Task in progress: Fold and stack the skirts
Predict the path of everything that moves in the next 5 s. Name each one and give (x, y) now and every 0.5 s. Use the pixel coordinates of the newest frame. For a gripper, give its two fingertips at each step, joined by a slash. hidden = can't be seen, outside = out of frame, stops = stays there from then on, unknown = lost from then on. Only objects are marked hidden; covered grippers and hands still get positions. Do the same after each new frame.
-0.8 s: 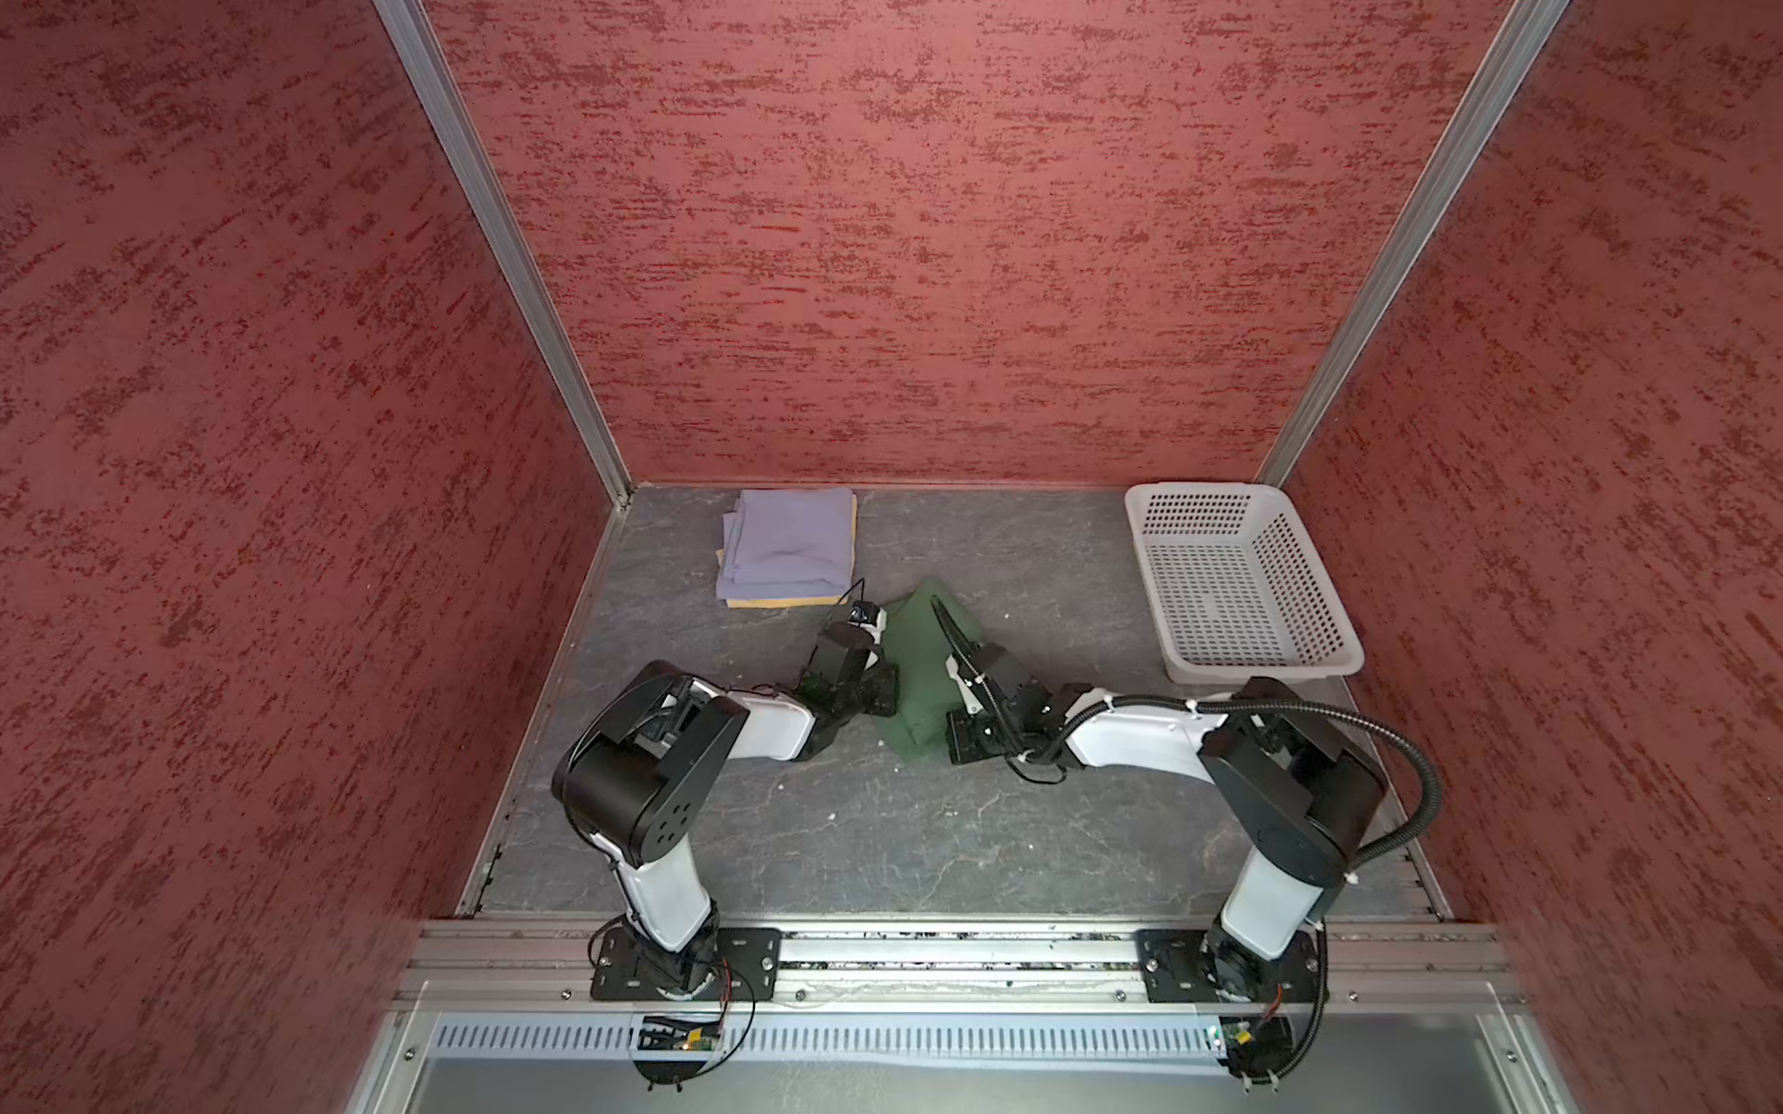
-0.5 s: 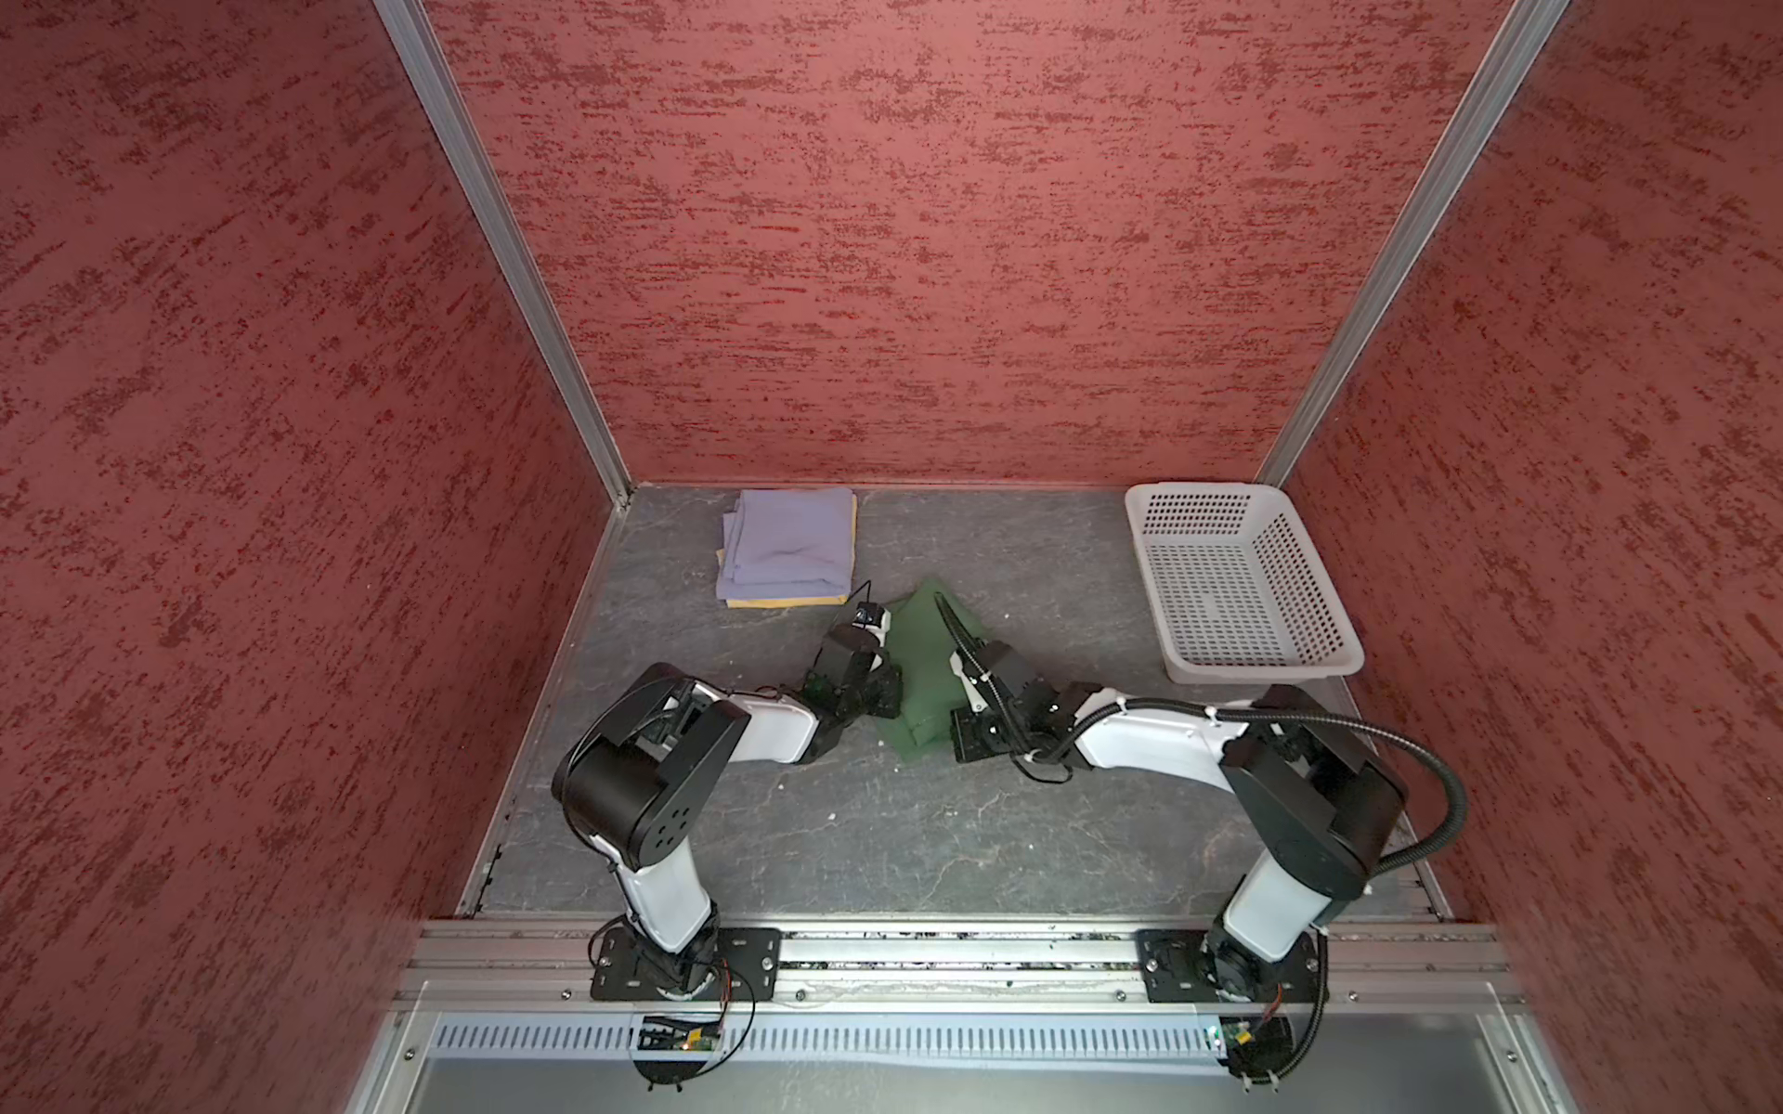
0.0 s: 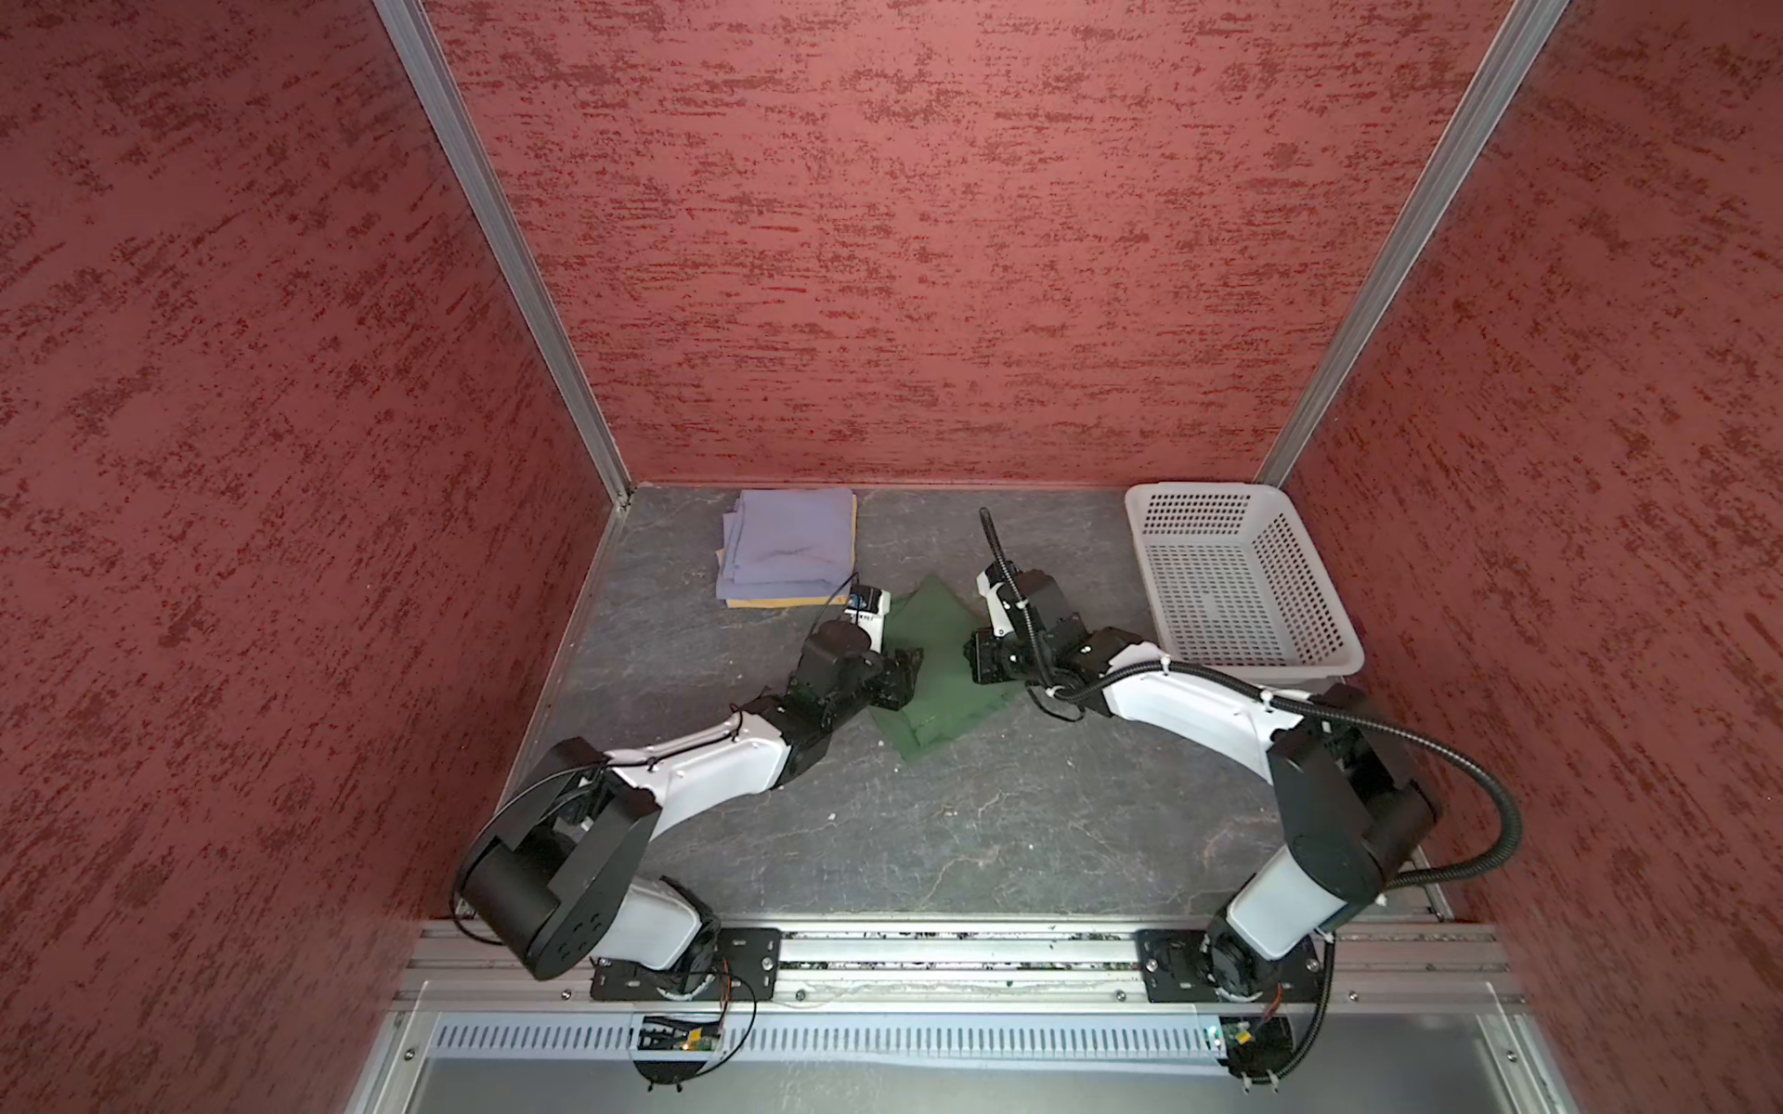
green folded skirt: (939, 666) (925, 668) (926, 668) (929, 665) (933, 664) (936, 660) (936, 646) (927, 625) (913, 585) (882, 530) (840, 502)
robot's left gripper: (886, 647)/(922, 655) (838, 705)/(897, 692) (848, 733)/(901, 706) (890, 707)/(936, 678) (913, 691)/(944, 669) (921, 683)/(926, 680) (910, 661)/(915, 660) (912, 627)/(917, 627) (907, 577)/(912, 576) (882, 520)/(886, 521) (837, 495)/(841, 496)
robot's right gripper: (967, 649)/(973, 649) (974, 680)/(986, 679) (971, 683)/(984, 683) (970, 683)/(983, 683) (968, 685)/(981, 685) (967, 689)/(980, 689) (1012, 636)/(1033, 638) (1044, 654)/(1066, 657) (1041, 663)/(1062, 666) (1037, 669)/(1057, 672) (1032, 679)/(1052, 681)

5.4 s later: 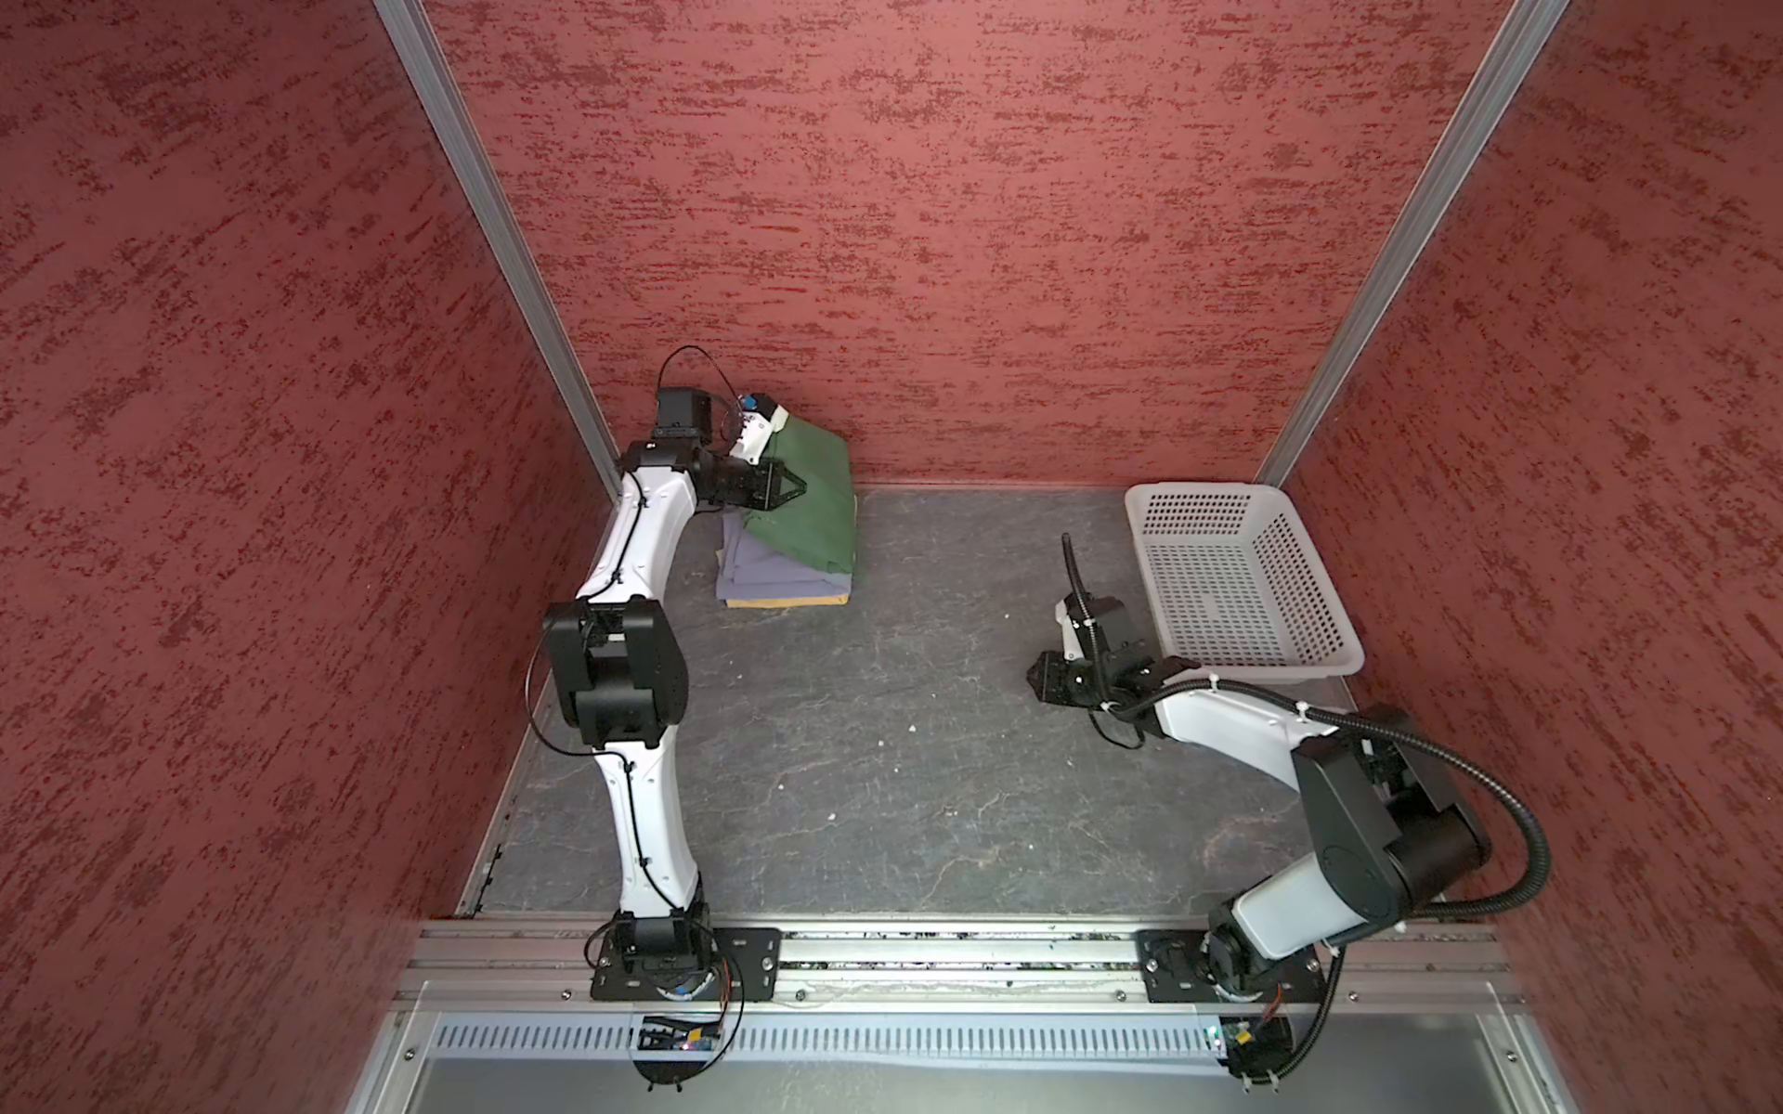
green folded skirt: (799, 496) (799, 507) (795, 514) (790, 523) stops
robot's left gripper: (800, 486)/(804, 487) (800, 497)/(804, 498) (786, 503)/(790, 503) (771, 512)/(792, 510) (736, 518)/(782, 505) (761, 497)/(822, 504) (783, 610)/(851, 628) (714, 686)/(790, 681) (679, 684)/(754, 667) (689, 652)/(762, 639) (697, 635)/(766, 630)
robot's right gripper: (1029, 675)/(1049, 677) (1026, 668)/(1046, 671) (1026, 667)/(1046, 669) (1026, 661)/(1046, 663) (1028, 655)/(1049, 657) (1044, 641)/(1091, 641) (1110, 633)/(1181, 636) (1153, 634)/(1225, 645) (1165, 626)/(1235, 639) (1179, 612)/(1245, 622) (1167, 608)/(1234, 615)

